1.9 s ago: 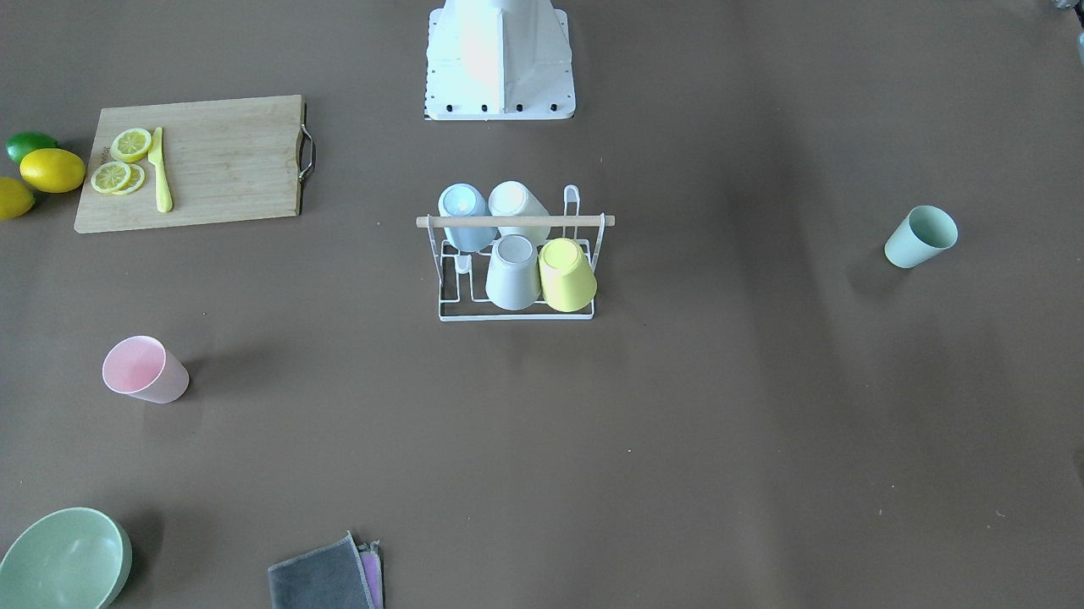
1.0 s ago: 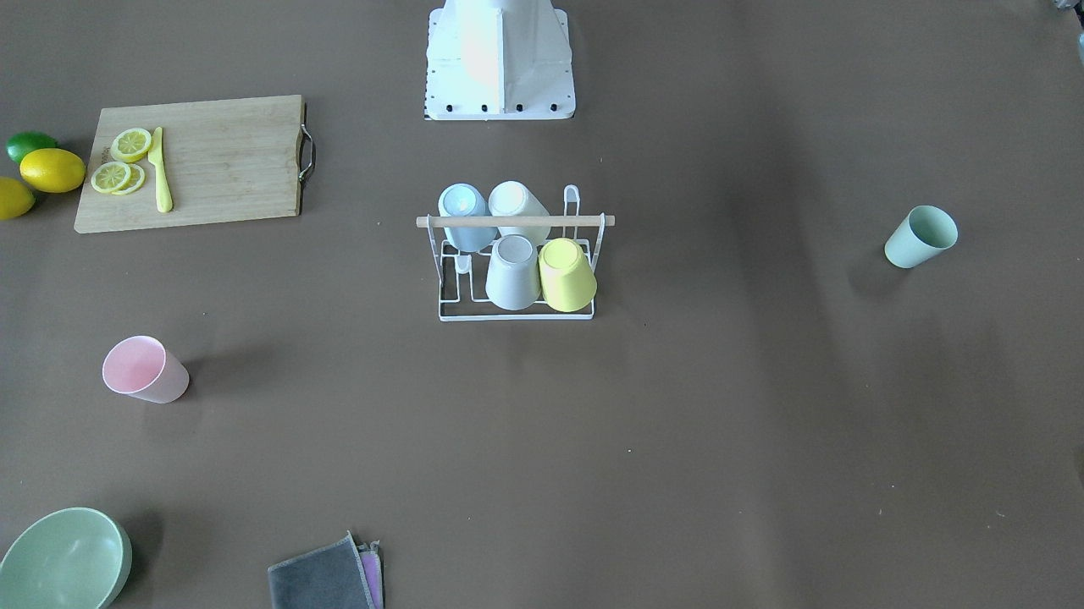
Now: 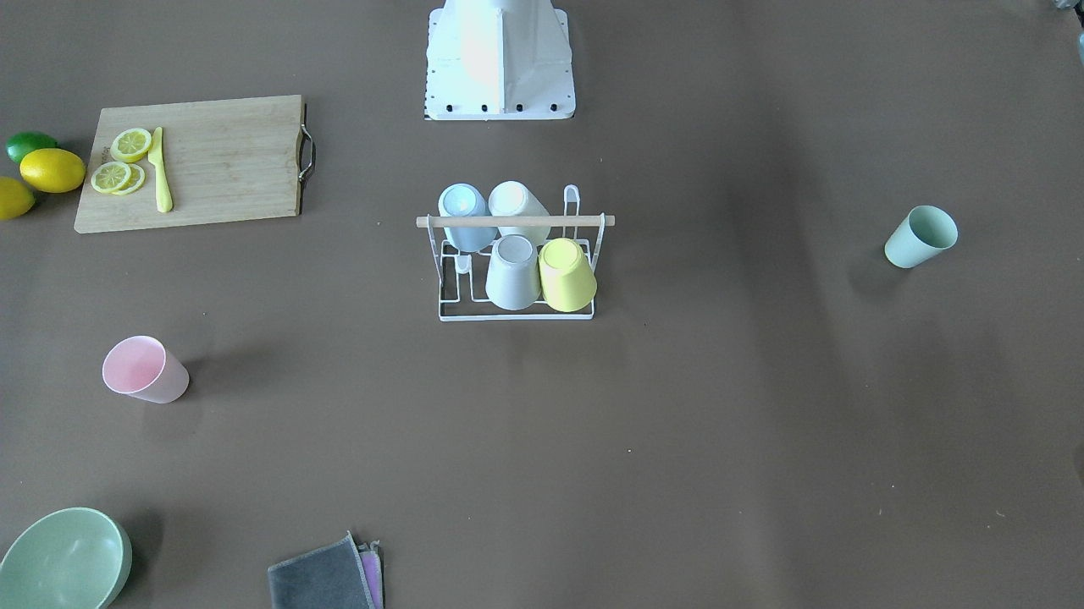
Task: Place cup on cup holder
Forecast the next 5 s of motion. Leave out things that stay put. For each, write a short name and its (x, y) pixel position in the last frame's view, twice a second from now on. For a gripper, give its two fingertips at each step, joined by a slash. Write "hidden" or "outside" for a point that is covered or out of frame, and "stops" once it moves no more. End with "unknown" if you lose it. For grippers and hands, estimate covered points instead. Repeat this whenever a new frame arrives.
robot's left gripper: outside outside outside outside outside outside/(1046, 255) outside/(1014, 261) (1036, 262)/(970, 261) (996, 269)/(937, 269) (974, 280)/(918, 281) (956, 277)/(902, 275)
robot's right gripper: outside outside outside outside outside outside (43, 312)/outside (88, 337)/(8, 384) (127, 363)/(52, 418) (165, 359)/(105, 417) (191, 348)/(145, 406)

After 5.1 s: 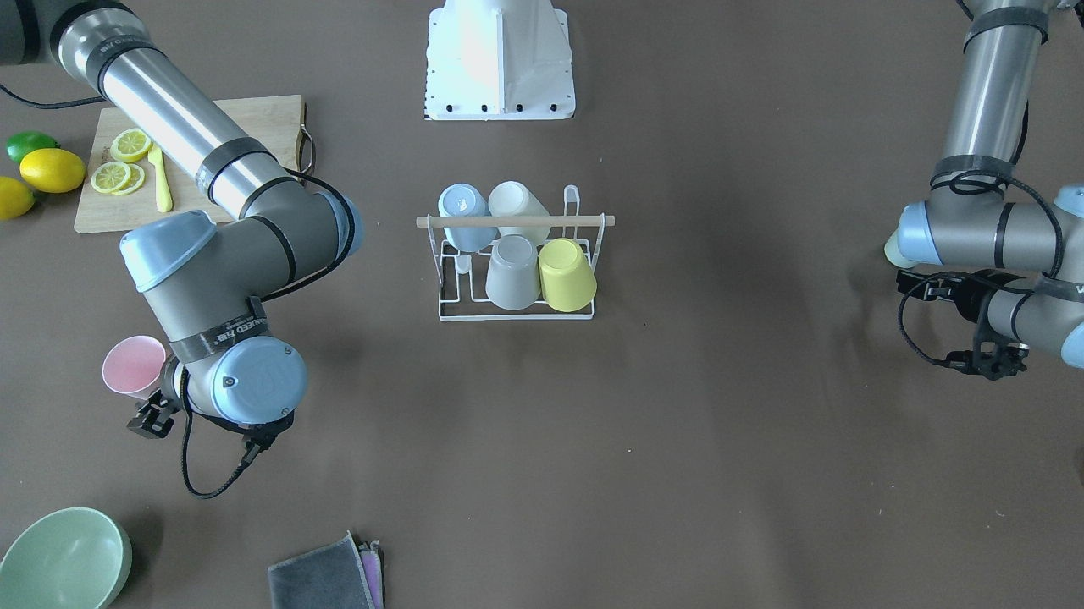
pink cup: (146, 369) (146, 369) (145, 369) (142, 369) (139, 369) (134, 369) (127, 369) (121, 369) (101, 365) (79, 357) (55, 339)
mint green cup: (921, 237) hidden hidden hidden hidden hidden hidden (1021, 244) (1045, 298) (1057, 358) (999, 391)
robot's left gripper: (953, 276)/(899, 273) (940, 268)/(888, 264) (928, 257)/(877, 252) (927, 247)/(875, 242) (927, 244)/(875, 239) (920, 240)/(882, 236) (944, 233)/(905, 227) (1027, 248)/(983, 233) (1081, 303)/(1030, 281) outside/(1032, 357) (1050, 434)/(989, 406)
robot's right gripper: (194, 347)/(150, 405) (189, 347)/(158, 408) (177, 352)/(152, 414) (167, 352)/(143, 413) (162, 350)/(139, 411) (157, 351)/(133, 411) (151, 351)/(127, 411) (148, 353)/(125, 411) (141, 360)/(122, 404) (106, 345)/(83, 392) (76, 321)/(41, 368)

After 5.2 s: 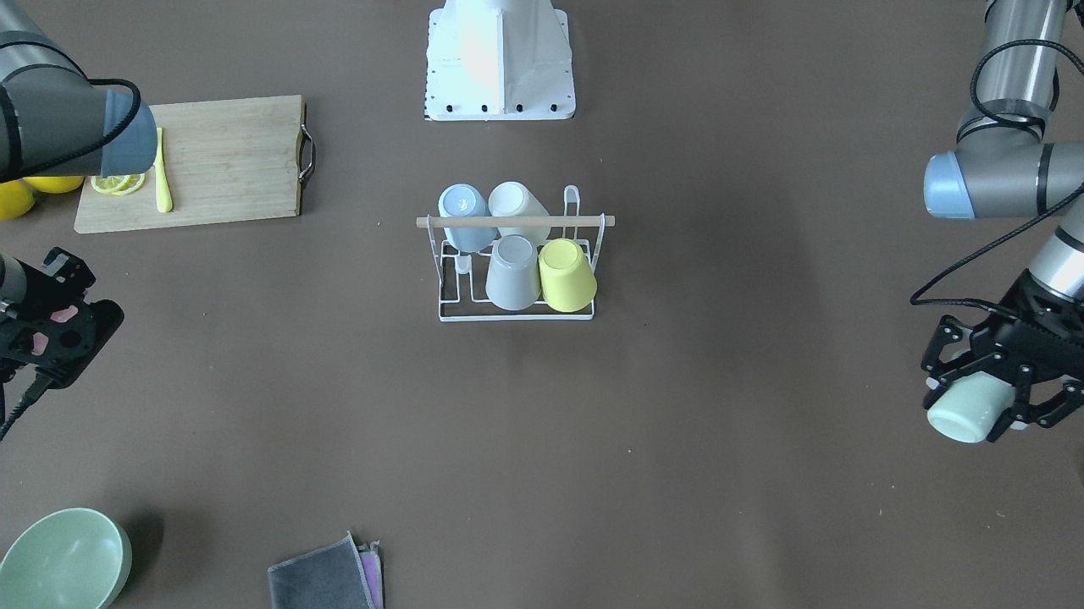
pink cup: (44, 330) (43, 331) (41, 331) (46, 325) (57, 311) (68, 298) (200, 267) (288, 236) (333, 207) (379, 179) (420, 215)
mint green cup: (972, 406) (865, 345) (758, 285) (681, 235) (633, 197) (584, 158) (569, 152) (570, 160) (574, 169) (577, 178) (573, 184)
robot's left gripper: (986, 437)/(929, 408) (846, 386)/(801, 350) (736, 328)/(700, 284) (663, 256)/(628, 209) (595, 195)/(559, 154) (577, 172)/(542, 136) (571, 172)/(538, 138) (564, 180)/(530, 146) (567, 187)/(533, 153) (580, 204)/(545, 171) (575, 207)/(540, 174)
robot's right gripper: (82, 309)/(44, 357) (106, 289)/(74, 339) (109, 298)/(87, 355) (65, 320)/(43, 376) (71, 314)/(41, 373) (103, 291)/(59, 352) (256, 259)/(216, 321) (366, 186)/(342, 250) (394, 142)/(379, 204) (420, 150)/(406, 208) (460, 191)/(446, 245)

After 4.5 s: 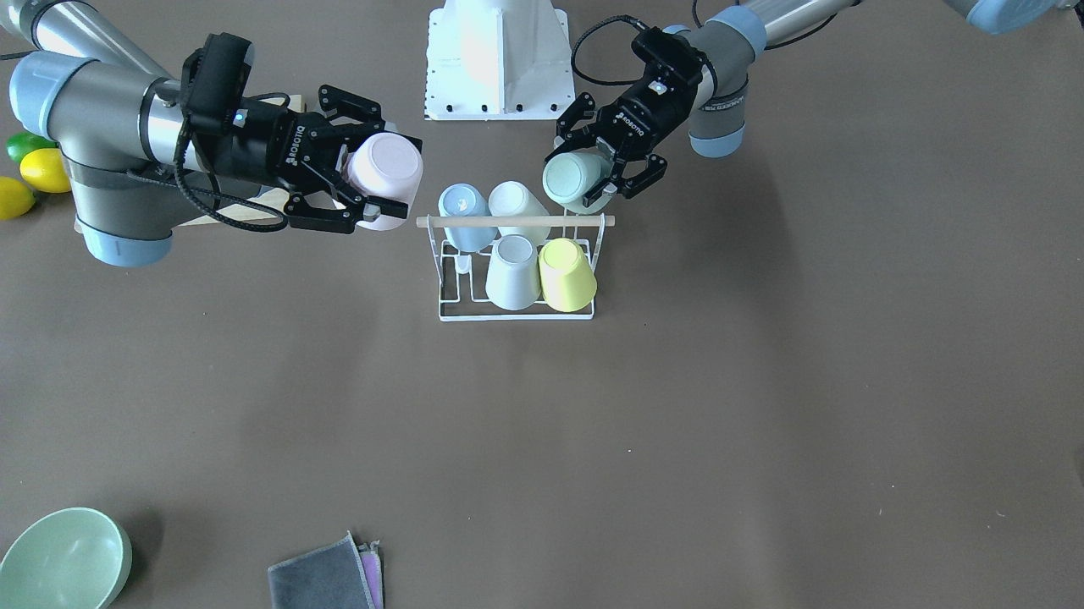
pink cup: (383, 176) (424, 219) (455, 249) (470, 254) (472, 254) (469, 254) (464, 254) (461, 259) (458, 265) stops
mint green cup: (578, 179) (572, 184) (569, 191) (568, 200) (571, 206) stops
robot's left gripper: (580, 204)/(544, 171) (575, 207)/(540, 175) (572, 213)/(538, 181) (575, 215)/(539, 181) (583, 203)/(535, 157) (610, 180)/(558, 134) (654, 211)/(606, 169) (699, 253)/(654, 214) (777, 278)/(727, 241) (931, 257)/(870, 240) (1082, 217)/(1016, 209)
robot's right gripper: (424, 152)/(411, 209) (464, 197)/(450, 251) (498, 237)/(484, 289) (511, 243)/(499, 293) (510, 240)/(499, 289) (506, 239)/(496, 286) (501, 239)/(491, 286) (498, 240)/(488, 286) (495, 235)/(483, 288) (488, 230)/(473, 295) (451, 244)/(431, 318)

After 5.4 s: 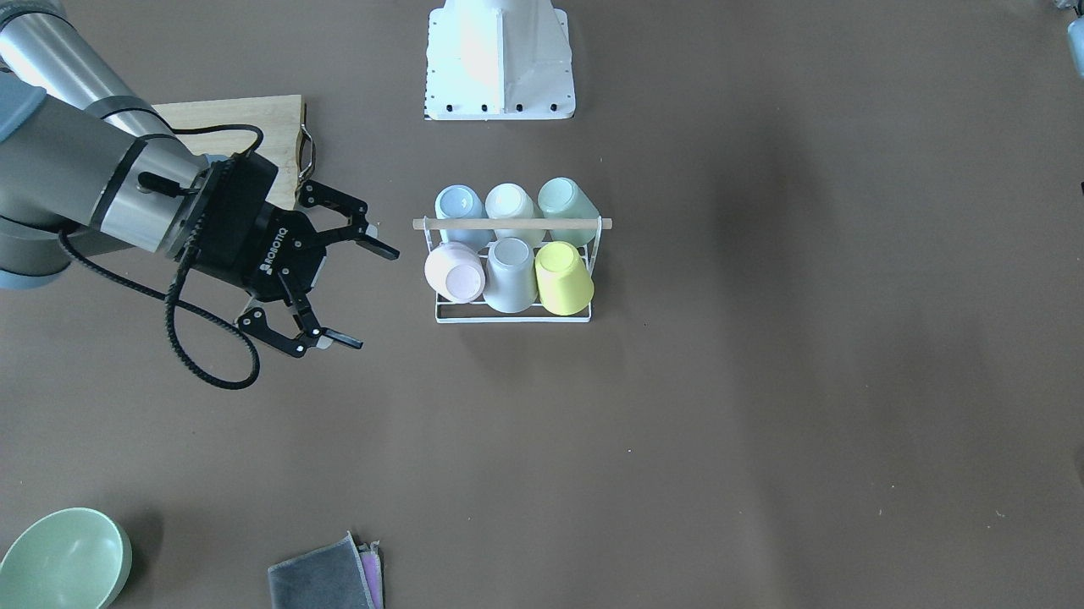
robot's right gripper: (396, 261)/(363, 343) (276, 295)/(214, 368) (144, 347)/(57, 385) (34, 308)/outside outside outside outside stops

